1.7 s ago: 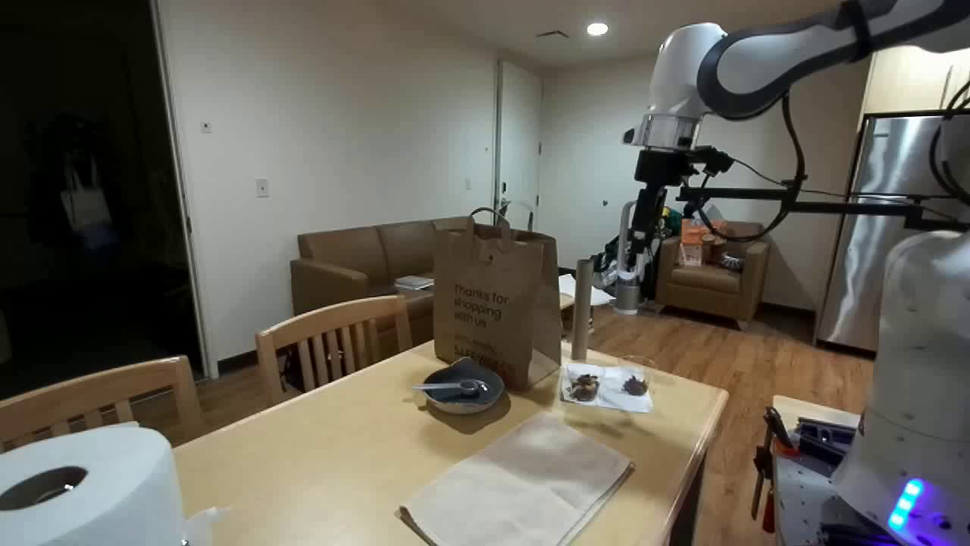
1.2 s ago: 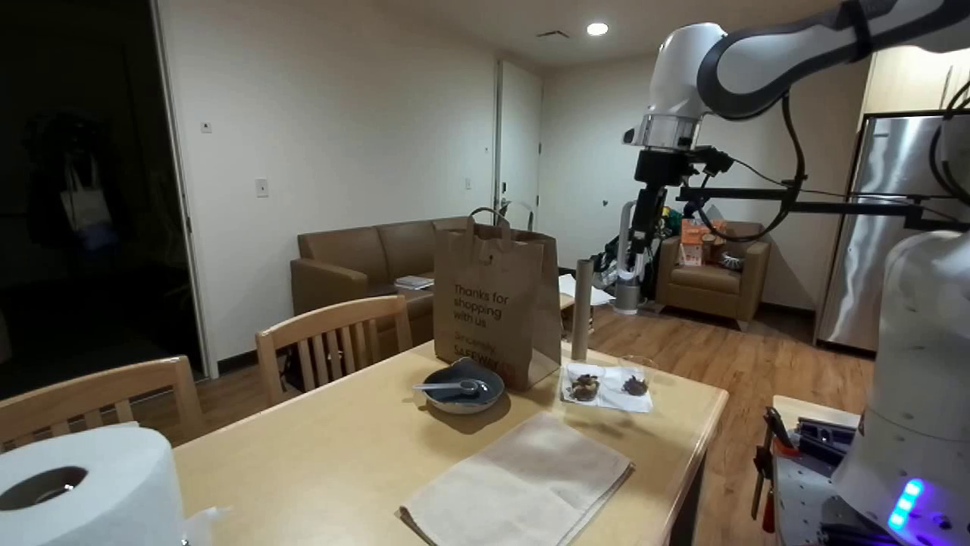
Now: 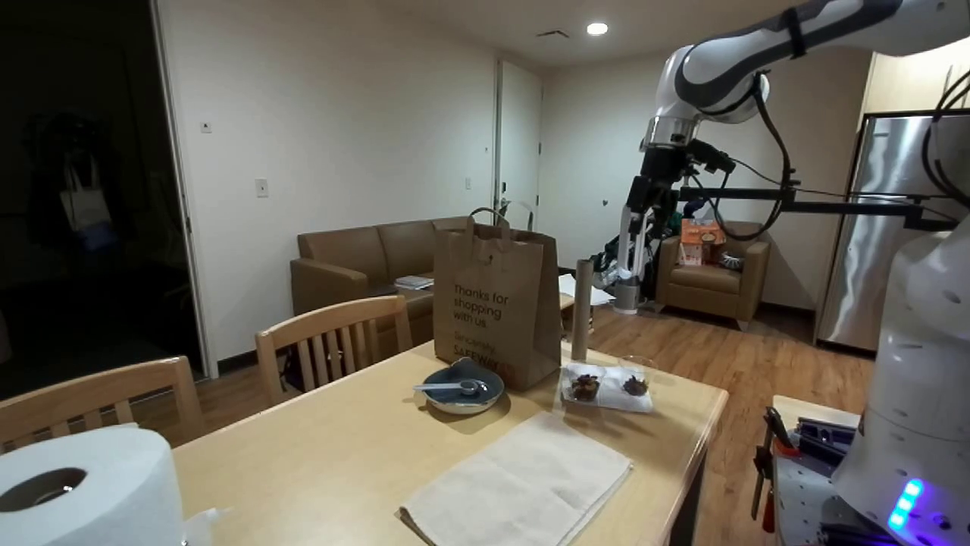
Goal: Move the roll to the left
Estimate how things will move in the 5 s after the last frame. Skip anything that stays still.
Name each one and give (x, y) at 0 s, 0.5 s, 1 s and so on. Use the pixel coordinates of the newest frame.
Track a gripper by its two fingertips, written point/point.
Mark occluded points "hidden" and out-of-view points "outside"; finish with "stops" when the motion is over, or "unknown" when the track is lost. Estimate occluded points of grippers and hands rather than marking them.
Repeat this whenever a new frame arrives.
gripper: (656, 239)/(634, 235) (663, 243)/(643, 239) (697, 232)/(682, 233) (706, 229)/(694, 231) (710, 208)/(709, 212) (693, 209)/(694, 215) (644, 222)/(650, 235) (621, 238)/(632, 251) (617, 237)/(632, 250) (608, 244)/(631, 254) (599, 251)/(627, 259)

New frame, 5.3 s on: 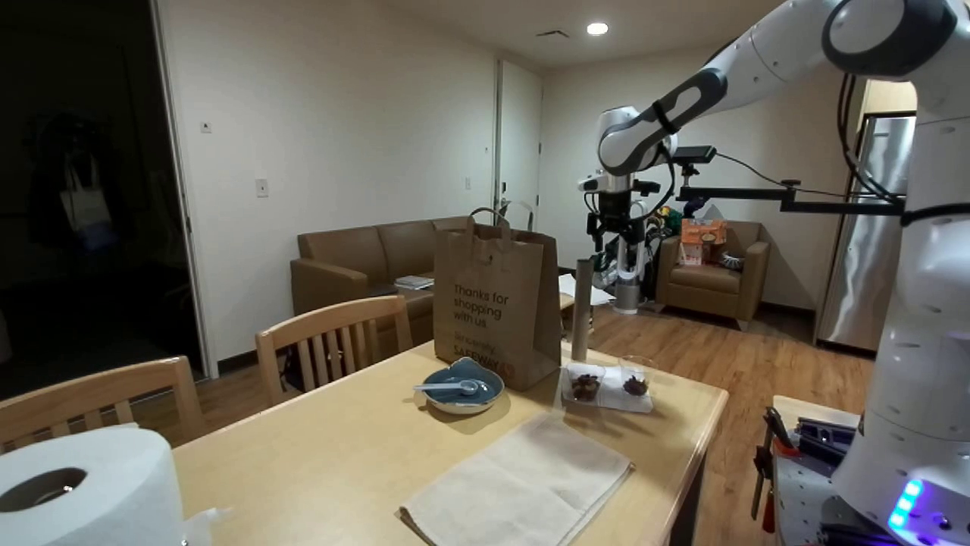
brown cardboard roll: (582, 309) (584, 310) (585, 311) (588, 311) (592, 313) (583, 317) (574, 326) (572, 336) stops
gripper: (601, 252)/(629, 258) (605, 255)/(633, 260) (590, 263)/(623, 266) (603, 276)/(622, 277) (610, 278)/(628, 278) (619, 281)/(621, 281) (619, 286)/(619, 286) (617, 284)/(627, 284) (619, 274)/(641, 274) (605, 282)/(634, 283) (590, 280)/(611, 288)

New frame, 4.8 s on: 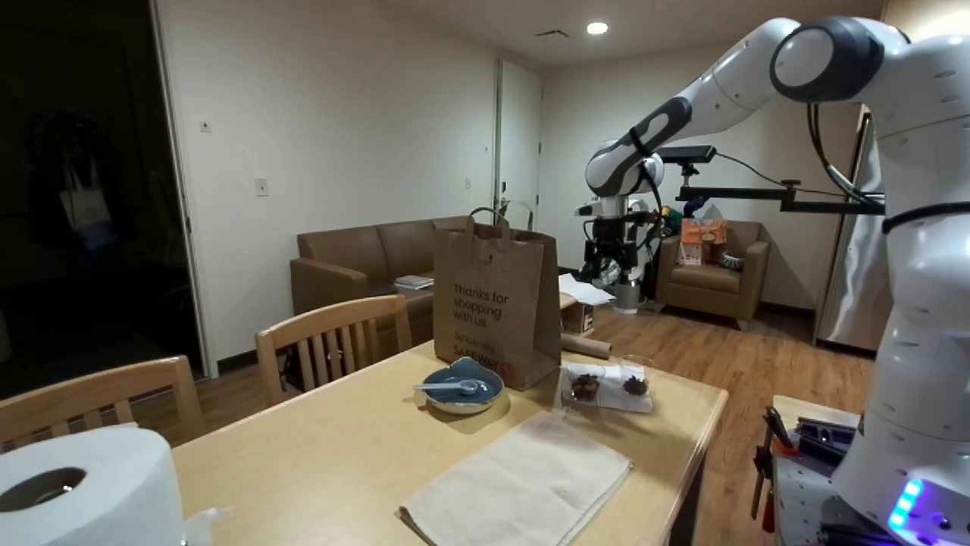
gripper: (597, 279)/(623, 284) (587, 289)/(601, 302) (590, 295)/(598, 310) (592, 309)/(593, 323) (607, 313)/(606, 328) (607, 318)/(604, 332) (603, 306)/(597, 325) (607, 322)/(598, 339) (607, 325)/(599, 342) (613, 329)/(606, 344) (596, 322)/(595, 339)

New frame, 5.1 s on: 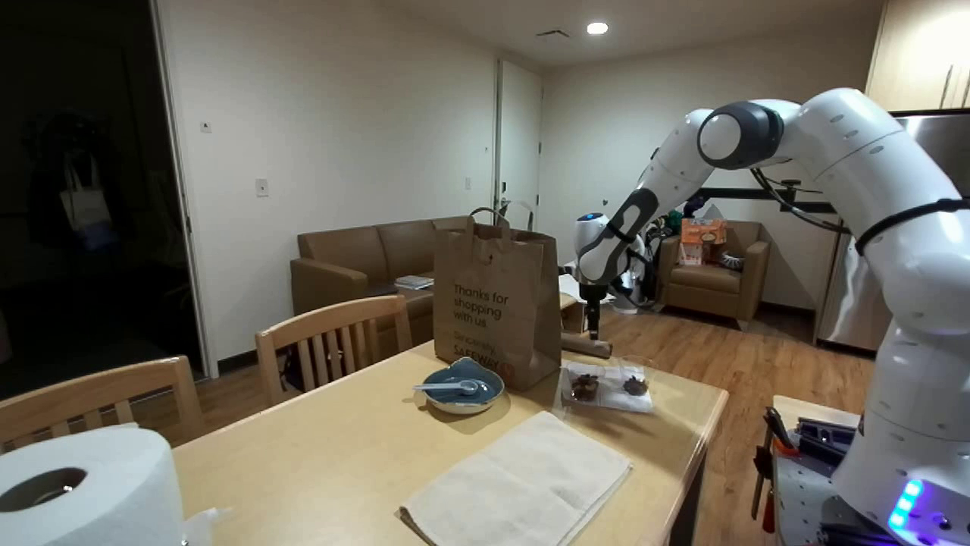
brown cardboard roll: (571, 343) (571, 343) (571, 343) (571, 343) (572, 342) (572, 332) (571, 303) (569, 261) (573, 229) (580, 205) (568, 188)
gripper: (595, 322)/(594, 339) (594, 323)/(591, 338) (588, 323)/(586, 336) (591, 332)/(589, 345) (587, 342)/(587, 351) (588, 342)/(588, 345) (586, 309)/(586, 309) (585, 268)/(585, 268) (595, 235)/(595, 236) (607, 215)/(606, 215) (594, 198)/(594, 199)

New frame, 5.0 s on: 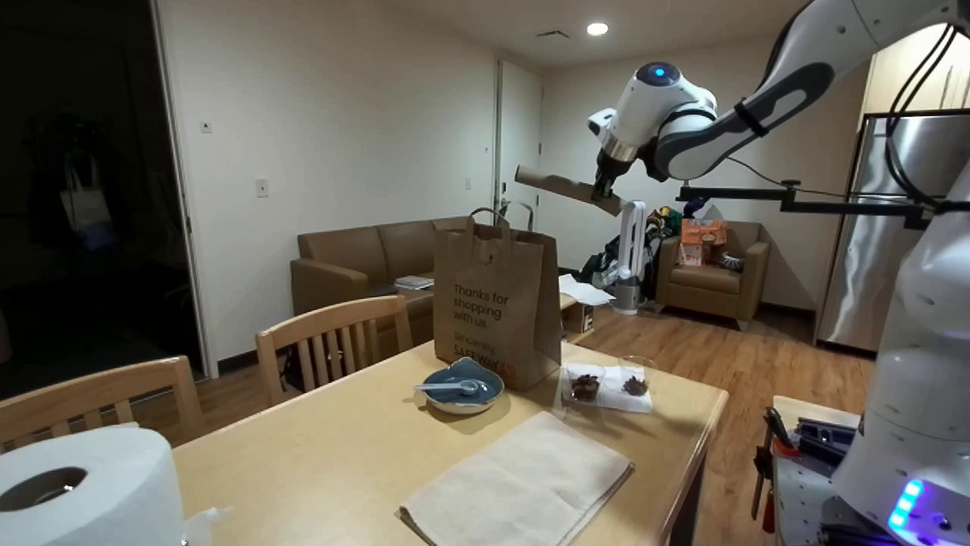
brown cardboard roll: (568, 188) (544, 198) (529, 202) (519, 202) (512, 199) (496, 210) (479, 221) (465, 237) (457, 259) (448, 282) (442, 300)
gripper: (594, 198)/(594, 199) (569, 203)/(569, 204) (551, 198)/(551, 199) (548, 204)/(548, 204) (547, 180)/(547, 181) (526, 177)/(526, 178) (523, 173)/(523, 174) (492, 206)/(493, 206) (490, 199)/(491, 200) (460, 241)/(461, 241) (455, 250)/(456, 250)

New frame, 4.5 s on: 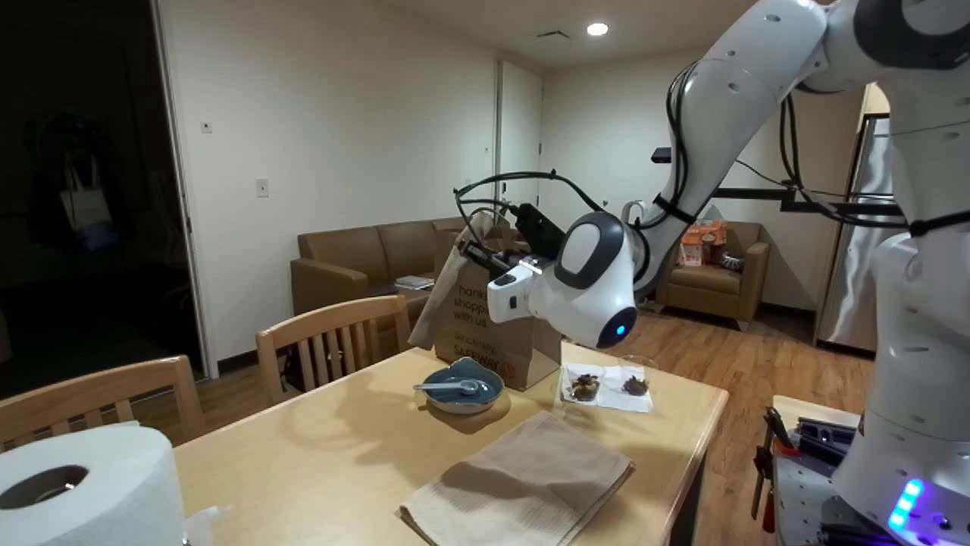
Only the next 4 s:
brown cardboard roll: (447, 284) (441, 301) (436, 319) (430, 337) (440, 385) (440, 385) (447, 385) (442, 385) (433, 385)
gripper: (459, 244)/(460, 245) (455, 250)/(456, 250) (426, 295)/(427, 295) (426, 297)/(427, 297) (428, 343)/(429, 343) (424, 346)/(433, 341) (413, 349)/(439, 337) (402, 341)/(438, 327) (376, 276)/(414, 271)

